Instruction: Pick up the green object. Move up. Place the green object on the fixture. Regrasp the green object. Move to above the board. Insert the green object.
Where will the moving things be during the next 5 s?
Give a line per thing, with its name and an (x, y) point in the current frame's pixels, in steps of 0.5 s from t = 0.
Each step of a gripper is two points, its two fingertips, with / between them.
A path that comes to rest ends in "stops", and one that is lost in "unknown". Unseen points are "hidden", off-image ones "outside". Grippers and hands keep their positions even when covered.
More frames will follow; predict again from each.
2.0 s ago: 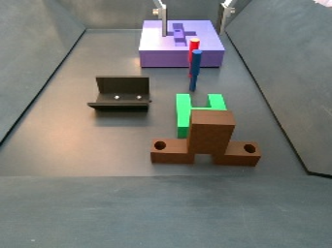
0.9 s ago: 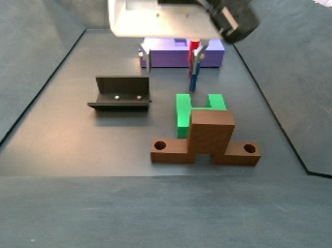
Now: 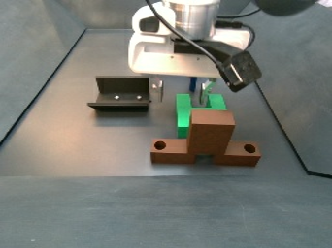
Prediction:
green U-shaped block: (202, 115) (202, 115) (202, 116) (202, 116) (200, 116) (202, 109) (203, 102) (204, 89) (193, 65) (169, 47) (151, 46)
gripper: (160, 98)/(197, 101) (162, 104)/(198, 107) (168, 105)/(191, 107) (173, 106)/(190, 107) (171, 108)/(188, 109) (172, 107)/(188, 107) (172, 89)/(190, 90) (170, 82)/(189, 83) (160, 54)/(180, 56) (137, 31)/(159, 35) (122, 26)/(143, 30)

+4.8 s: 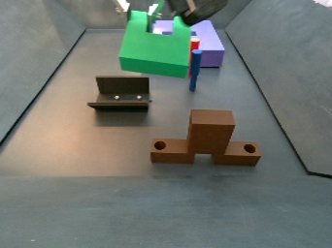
green U-shaped block: (156, 45) (144, 48) (135, 58) (126, 66) (117, 74) (114, 78) (114, 81) stops
gripper: (127, 28)/(148, 31) (117, 29)/(137, 32) (109, 41)/(128, 43) (102, 52)/(119, 54) (93, 57)/(110, 59) (91, 63)/(107, 65) (75, 55)/(113, 59) (46, 25)/(89, 30) (30, 17)/(77, 19) (36, 14)/(85, 14) (49, 8)/(97, 2)

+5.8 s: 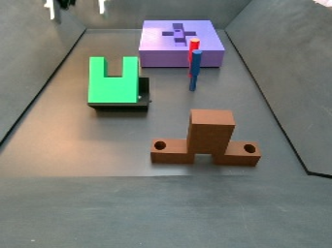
green U-shaped block: (114, 81) (114, 81) (114, 81) (114, 81) (112, 80) (109, 80) (108, 79) (107, 79) (101, 62) (89, 18) hidden
gripper: (55, 21)/(100, 16) (61, 48)/(103, 50) (66, 62)/(106, 66) (70, 69)/(109, 73) (73, 74)/(111, 76) (84, 73)/(101, 74) (81, 70)/(98, 71) (82, 72)/(99, 73) (81, 71)/(98, 73) (61, 15)/(82, 17) outside

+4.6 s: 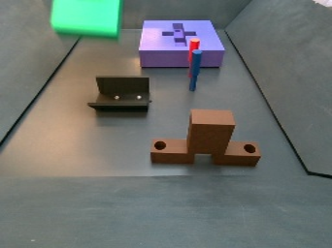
green U-shaped block: (87, 9) hidden hidden hidden hidden hidden hidden (175, 10) (178, 16) (182, 18) (182, 19)
gripper: outside outside outside outside outside outside outside (154, 2)/(167, 2) (157, 8)/(170, 8) (161, 10)/(174, 10) (161, 11)/(174, 11)

